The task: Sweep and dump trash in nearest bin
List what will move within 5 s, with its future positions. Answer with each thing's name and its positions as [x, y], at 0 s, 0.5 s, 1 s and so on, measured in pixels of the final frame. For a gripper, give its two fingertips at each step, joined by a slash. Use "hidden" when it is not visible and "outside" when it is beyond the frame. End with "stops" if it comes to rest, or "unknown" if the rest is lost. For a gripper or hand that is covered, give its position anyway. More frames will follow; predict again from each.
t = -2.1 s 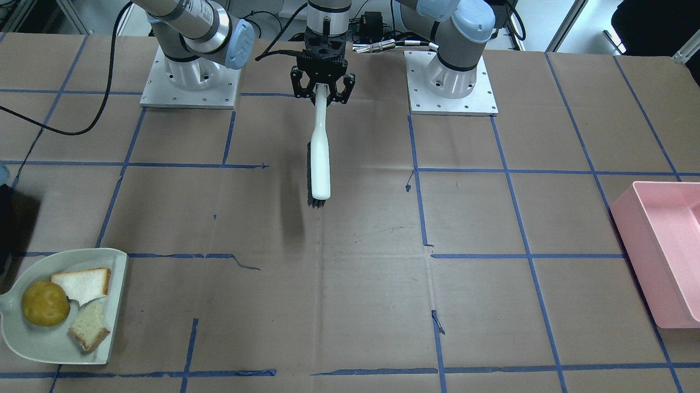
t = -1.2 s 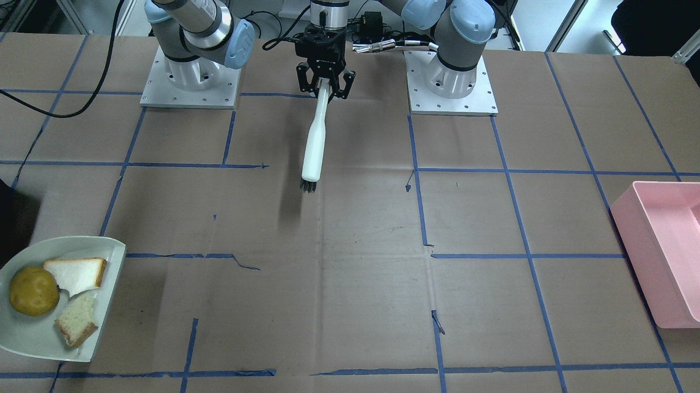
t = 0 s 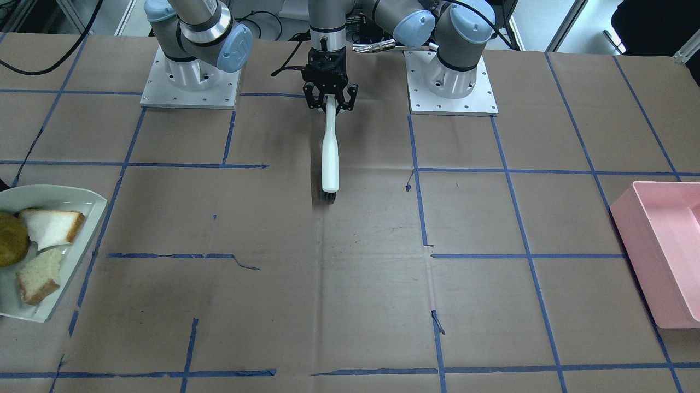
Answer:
pale green dustpan: [33, 250] [16, 228] [4, 214] hidden hidden hidden hidden hidden hidden hidden hidden
white bread piece: [52, 227] [23, 211] [3, 201] hidden hidden hidden hidden hidden hidden hidden hidden
yellowish bread piece: [39, 277] [15, 255] [0, 241] hidden hidden hidden hidden hidden hidden hidden hidden
robot's left gripper: [334, 121]/[331, 121] [328, 122]/[324, 121] [330, 124]/[327, 123] [329, 124]/[325, 124] [329, 124]/[325, 124] [331, 124]/[322, 123] [335, 123]/[319, 123] [338, 123]/[317, 122] [338, 118]/[305, 116] [323, 111]/[288, 105] [332, 120]/[297, 112]

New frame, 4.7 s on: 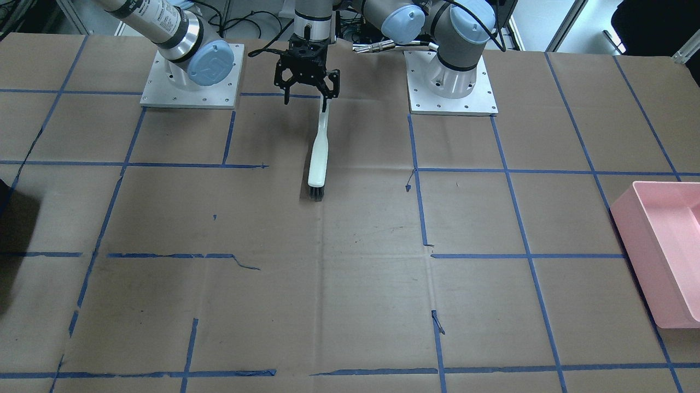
robot's left gripper: [324, 113]/[289, 106] [341, 124]/[305, 116] [386, 120]/[348, 116] [439, 105]/[398, 104] [486, 92]/[442, 92] [484, 87]/[439, 85] [481, 96]/[437, 92] [484, 92]/[438, 88] [485, 88]/[438, 84] stops

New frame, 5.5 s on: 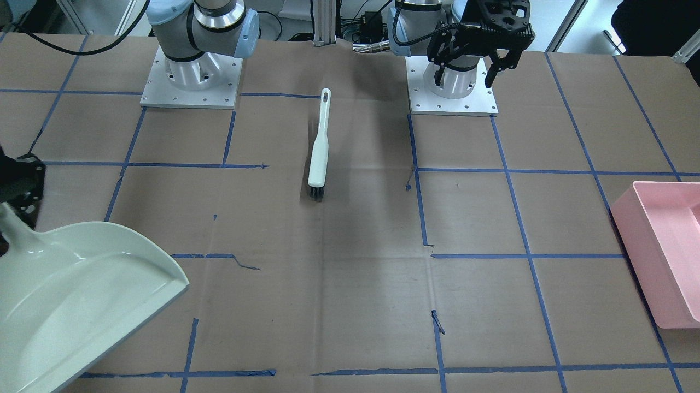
pale green dustpan: [72, 300] [151, 304] [229, 308] [294, 310] [316, 307] [318, 308] [320, 308] stops
robot's right gripper: [24, 227]/outside [143, 235]/[122, 243] [239, 238]/[221, 243] [293, 238]/[277, 241] [315, 239]/[300, 241] [320, 247]/[305, 248] [326, 251]/[311, 251] [328, 252]/[314, 253] [329, 257]/[315, 257] [337, 260]/[305, 261] [339, 260]/[295, 260]

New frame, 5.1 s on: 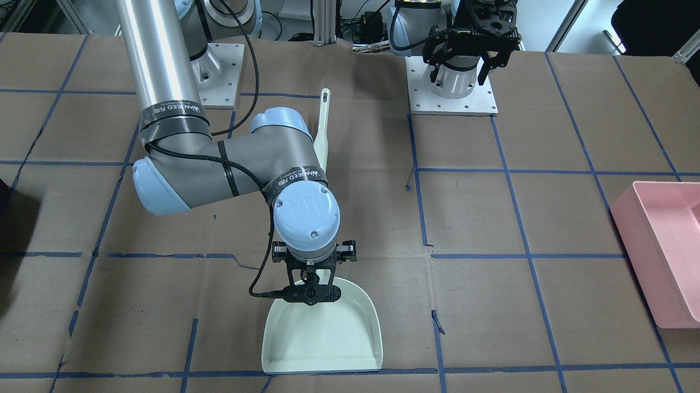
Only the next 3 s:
robot's left gripper: [477, 83]/[434, 81] [477, 83]/[434, 81] [477, 84]/[433, 82] [476, 83]/[433, 82] [475, 84]/[432, 82] [468, 82]/[427, 80] [462, 79]/[422, 77]
robot's right gripper: [338, 259]/[294, 259] [317, 245]/[270, 245] [257, 221]/[207, 224] [204, 176]/[151, 180] [195, 142]/[142, 144] [194, 133]/[140, 134] [194, 132]/[140, 134]

